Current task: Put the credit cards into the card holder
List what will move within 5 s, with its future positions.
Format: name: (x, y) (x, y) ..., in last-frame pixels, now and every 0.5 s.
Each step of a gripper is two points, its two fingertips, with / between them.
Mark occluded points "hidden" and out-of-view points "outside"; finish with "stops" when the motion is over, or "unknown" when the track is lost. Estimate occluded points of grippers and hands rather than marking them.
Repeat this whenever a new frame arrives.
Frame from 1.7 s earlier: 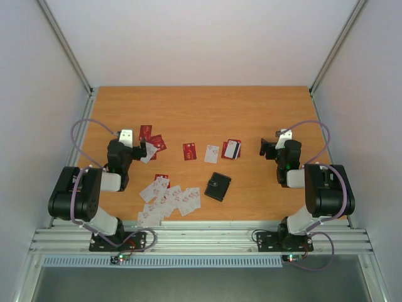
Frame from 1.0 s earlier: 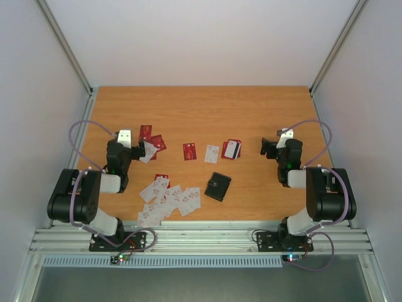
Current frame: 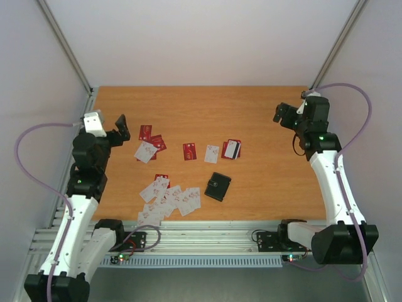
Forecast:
black card holder: (218, 187) (218, 187) (218, 187) (218, 187) (218, 187) (217, 187) (215, 186) (214, 184) (215, 171) (210, 152) (205, 142)
robot's left gripper: (98, 120)/(124, 116) (119, 143)/(141, 138) (152, 171)/(169, 169) (183, 174)/(194, 174) (197, 175)/(207, 176) (200, 181)/(209, 182) (203, 182)/(210, 183) (201, 176)/(211, 177) (190, 164)/(204, 166) (184, 148)/(195, 148) (197, 137)/(201, 135)
robot's right gripper: (277, 107)/(302, 115) (265, 144)/(287, 155) (239, 178)/(258, 187) (232, 180)/(246, 188) (226, 182)/(236, 188) (223, 183)/(230, 187) (221, 184)/(223, 185) (222, 182)/(223, 183) (223, 168)/(224, 168) (218, 149)/(220, 150) (212, 138)/(213, 138)

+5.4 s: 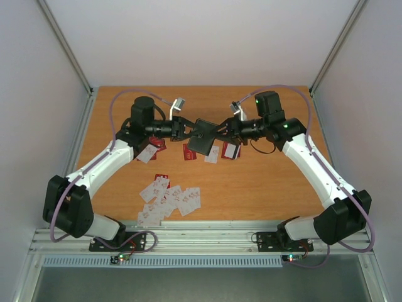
black card holder: (203, 137) (203, 131) (203, 130) (208, 129) (216, 133) (224, 139) (225, 141) (224, 142) (223, 141) stops
robot's left gripper: (202, 130)/(203, 130) (203, 124)/(204, 123) (203, 123)/(203, 122) (194, 124)/(198, 122) (179, 131)/(189, 134) (196, 139)/(206, 143) (210, 141)/(219, 146) (213, 140)/(221, 144) (214, 139)/(220, 142) (215, 138)/(217, 139) (214, 138)/(216, 139)
robot's right gripper: (211, 133)/(214, 136) (206, 125)/(210, 131) (205, 122)/(206, 123) (209, 119)/(210, 120) (221, 130)/(223, 131) (227, 134)/(229, 135) (227, 135)/(229, 136) (225, 135)/(227, 136) (224, 134)/(226, 136) stops

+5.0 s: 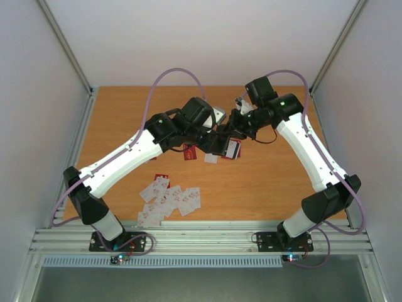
black card holder: (220, 140) (219, 138) (216, 138) (216, 136) (211, 132) (206, 128) (201, 124) (200, 120) (199, 117) (196, 116) (186, 120)
robot's left gripper: (215, 138)/(215, 139) (214, 137)/(214, 137) (206, 132)/(206, 132) (165, 124)/(179, 124) (182, 132)/(196, 134) (188, 124)/(194, 123) (180, 118)/(183, 115) (188, 113)/(189, 110) (194, 111)/(193, 107) (196, 106)/(196, 106) (186, 108)/(186, 107)
robot's right gripper: (221, 133)/(224, 134) (220, 131)/(223, 132) (218, 130)/(220, 131) (217, 130)/(219, 132) (211, 125)/(213, 126) (204, 121)/(205, 122) (203, 115)/(203, 116) (202, 111)/(203, 112) (201, 109)/(201, 110) (200, 105)/(204, 111) (213, 112)/(226, 123)

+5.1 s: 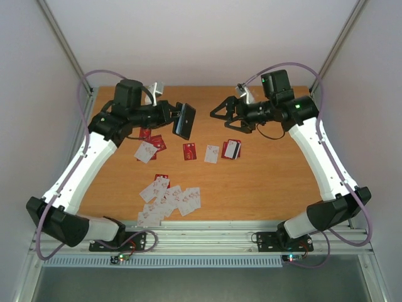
black card holder: (184, 121) (190, 134) (201, 143) (218, 160) (228, 176) (226, 175) (222, 175) stops
robot's left gripper: (181, 113)/(181, 112) (183, 124)/(184, 124) (194, 132)/(194, 131) (224, 142)/(224, 142) (216, 170)/(221, 165) (212, 154)/(221, 151) (209, 163)/(215, 163) (207, 171)/(212, 172) (206, 174)/(211, 175) (206, 175)/(211, 176) (205, 177)/(210, 178)
robot's right gripper: (211, 115)/(225, 125) (199, 126)/(219, 132) (223, 133)/(241, 141) (253, 149)/(272, 160) (250, 165)/(265, 174) (239, 166)/(252, 176) (238, 167)/(248, 177) (233, 167)/(241, 177) (230, 171)/(238, 180) (227, 173)/(235, 182) (227, 172)/(236, 180)

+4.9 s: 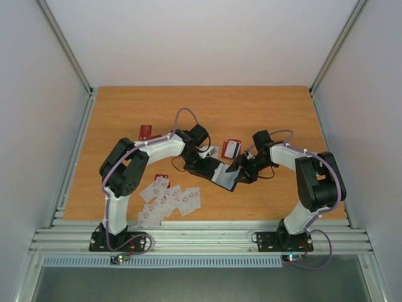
black card holder: (219, 174) (219, 174) (218, 174) (218, 174) (218, 174) (218, 174) (218, 174) (219, 175) (226, 179) (231, 182) (233, 183)
robot's left gripper: (206, 177)/(210, 177) (206, 178)/(210, 179) (205, 179)/(210, 180) (206, 180)/(210, 180) (206, 179)/(210, 180) (203, 172)/(208, 173) (189, 170)/(195, 170) (192, 171)/(199, 170) (202, 177)/(209, 177) (198, 180)/(206, 181) (170, 184)/(180, 186)
robot's right gripper: (226, 172)/(235, 180) (226, 172)/(235, 180) (224, 171)/(232, 180) (220, 169)/(229, 177) (217, 168)/(226, 175) (211, 163)/(220, 169) (205, 160)/(214, 167) (209, 167)/(218, 172) (214, 172)/(224, 177) (218, 177)/(230, 180) (211, 173)/(221, 177)

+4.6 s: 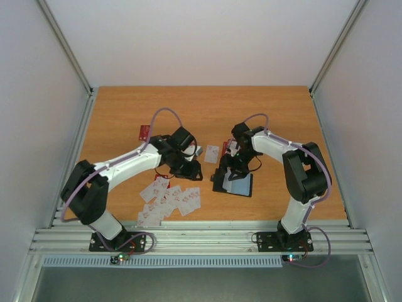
white patterned card: (164, 206) (164, 206) (164, 206) (164, 206) (164, 206) (164, 206) (164, 206) (168, 204) (170, 202) stops
white patterned card: (149, 220) (149, 220) (149, 220) (149, 220) (149, 220) (149, 220) (149, 220) (154, 218) (159, 217) stops
robot's left gripper: (193, 177)/(202, 179) (161, 186)/(173, 186) (146, 187)/(164, 189) (151, 192)/(167, 194) (127, 217)/(147, 212) (136, 223)/(153, 213) (134, 226)/(150, 215) (143, 223)/(158, 213) (148, 225)/(164, 214) (150, 224)/(165, 214) (149, 224)/(161, 216)
robot's right gripper: (217, 176)/(229, 180) (208, 172)/(218, 176) (205, 178)/(214, 182) (205, 184)/(214, 188) (202, 186)/(210, 189) stops

